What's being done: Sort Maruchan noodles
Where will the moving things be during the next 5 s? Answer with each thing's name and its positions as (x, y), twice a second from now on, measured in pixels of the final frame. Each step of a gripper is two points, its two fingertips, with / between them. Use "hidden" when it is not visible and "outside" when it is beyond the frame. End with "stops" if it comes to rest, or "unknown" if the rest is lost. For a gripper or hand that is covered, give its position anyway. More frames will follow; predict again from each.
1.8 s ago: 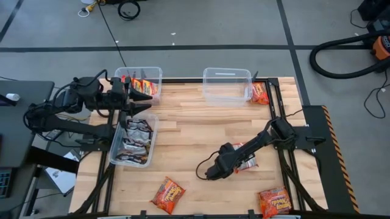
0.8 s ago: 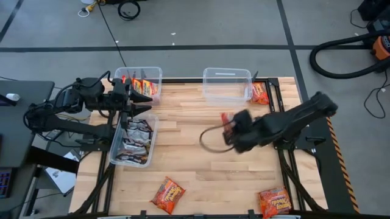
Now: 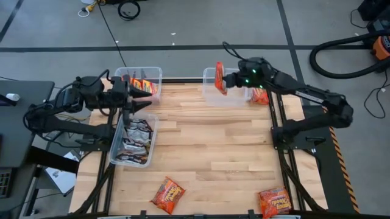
orange Maruchan noodle packet: (221, 78) (210, 82) (203, 82) (200, 83) stops
clear plastic bin: (227, 86) (227, 86) (219, 86) (217, 86) stops
robot's left gripper: (152, 95)/(153, 103) (151, 89)/(153, 96) (158, 91)/(159, 96) (159, 83)/(161, 87) (158, 82)/(159, 88) (141, 88)/(141, 95) (139, 98)/(139, 105) (134, 96)/(133, 103) (133, 85)/(132, 93) (136, 86)/(136, 93) (136, 86)/(136, 93)
robot's right gripper: (222, 78)/(222, 78) (213, 83)/(213, 83) (205, 84)/(206, 84) (201, 83)/(204, 83) (201, 75)/(205, 72) (242, 79)/(250, 78) (252, 96)/(259, 89) (247, 98)/(253, 91) (252, 100)/(256, 93) (253, 101)/(255, 98) (258, 93)/(258, 93)

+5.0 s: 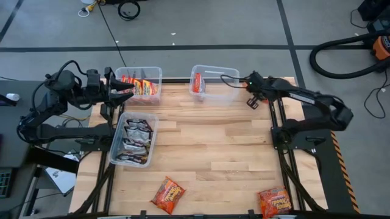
orange Maruchan noodle packet: (256, 91) (246, 92) (216, 128) (200, 154) (205, 156) (204, 159) (200, 143) (192, 109) (195, 89) (202, 80) (219, 86)
robot's left gripper: (136, 86)/(136, 93) (135, 81)/(135, 88) (139, 98)/(138, 104) (146, 128)/(144, 134) (145, 137)/(144, 144) (146, 135)/(145, 142) (148, 125)/(148, 131) (138, 85)/(140, 93) (135, 86)/(136, 94) (132, 87)/(133, 96) (125, 90)/(126, 98)
robot's right gripper: (258, 93)/(258, 93) (251, 92)/(251, 92) (223, 131)/(223, 131) (210, 158)/(210, 156) (205, 149)/(208, 140) (206, 158)/(208, 152) (203, 141)/(203, 140) (199, 104)/(199, 104) (201, 87)/(202, 87) (207, 77)/(208, 77) (224, 84)/(224, 84)

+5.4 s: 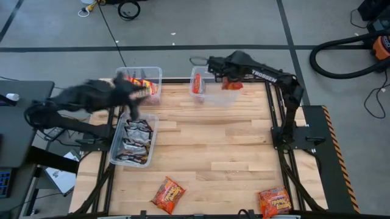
orange Maruchan noodle packet: (198, 83) (198, 83) (199, 84) (199, 85) (199, 85) (187, 86) (190, 81) (193, 91) (192, 93) stops
orange Maruchan noodle packet: (232, 80) (226, 88) (229, 86) (222, 86) (214, 87) (203, 91) (205, 91) (209, 96) stops
clear plastic bin: (214, 85) (214, 86) (215, 86) (215, 86) (216, 86) (203, 90) (205, 87) (209, 93) (210, 94) stops
robot's left gripper: (145, 85)/(148, 93) (174, 87)/(177, 94) (173, 91)/(176, 98) (163, 91)/(166, 98) (159, 82)/(163, 89) (157, 80)/(161, 87) (160, 83)/(163, 90) (159, 83)/(163, 89) (158, 84)/(162, 90) (157, 82)/(161, 88) (155, 82)/(159, 88)
robot's right gripper: (236, 78)/(236, 77) (230, 84)/(231, 84) (232, 83)/(233, 83) (231, 81)/(232, 81) (220, 86)/(221, 86) (206, 92)/(207, 92) (209, 95)/(212, 95) (218, 92)/(224, 89) (201, 93)/(207, 91) (206, 105)/(213, 102) (204, 104)/(208, 102)

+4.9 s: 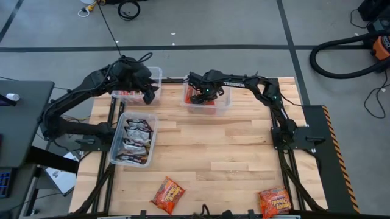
orange Maruchan noodle packet: (206, 97) (212, 90) (206, 114) (209, 145) (215, 155) (215, 156) (213, 157) (214, 158) (206, 132) (212, 109) (219, 91)
robot's left gripper: (155, 82)/(159, 88) (153, 80)/(157, 86) (144, 78)/(147, 84) (142, 77)/(143, 85) (142, 77)/(143, 85) (142, 81)/(143, 88) (142, 82)/(143, 89) (142, 79)/(143, 87) (141, 79)/(143, 87) (141, 77)/(143, 85) (142, 80)/(143, 88)
robot's right gripper: (203, 104)/(209, 101) (213, 92)/(213, 92) (206, 105)/(207, 105) (212, 152)/(212, 152) (212, 161)/(212, 159) (213, 149)/(214, 141) (210, 151)/(213, 145) (214, 154)/(215, 151) (204, 130)/(204, 129) (215, 77)/(215, 77) (220, 89)/(221, 89)

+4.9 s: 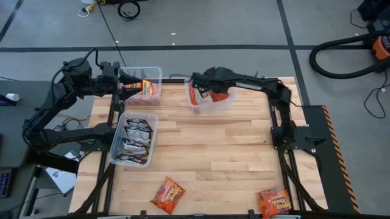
orange Maruchan noodle packet: (218, 91) (223, 92) (228, 92) stops
robot's left gripper: (143, 80)/(143, 89) (142, 79)/(143, 87) (139, 79)/(140, 88) (133, 82)/(134, 90) (129, 83)/(130, 92) (131, 102)/(129, 110) (137, 103)/(137, 111) (145, 109)/(143, 118) stops
robot's right gripper: (218, 84)/(218, 84) (227, 94)/(228, 94) (229, 87)/(230, 87) (232, 88)/(234, 87) (225, 85)/(229, 84) (213, 96)/(216, 93) (223, 130)/(225, 124) (256, 185)/(253, 176) (274, 207)/(272, 196) (286, 199)/(281, 190) (249, 170)/(244, 162)

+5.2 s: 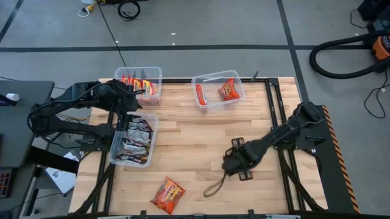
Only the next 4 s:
orange Maruchan noodle packet: hidden (238, 152) (239, 151) (240, 151) (242, 151) (242, 152) (238, 151) (219, 113) (217, 88)
robot's left gripper: (142, 108)/(141, 117) (142, 108)/(142, 117) (142, 109)/(142, 118) (142, 109)/(142, 118) (142, 109)/(143, 117) (142, 109)/(142, 117) (141, 110)/(142, 117) (140, 107)/(141, 114) (139, 92)/(141, 101)
robot's right gripper: (240, 165)/(238, 157) (240, 149)/(240, 141) (238, 147)/(234, 140) (239, 150)/(236, 145) (240, 148)/(237, 141) (241, 151)/(237, 144) (239, 149)/(239, 148) (217, 128)/(217, 127) (221, 79)/(222, 79)

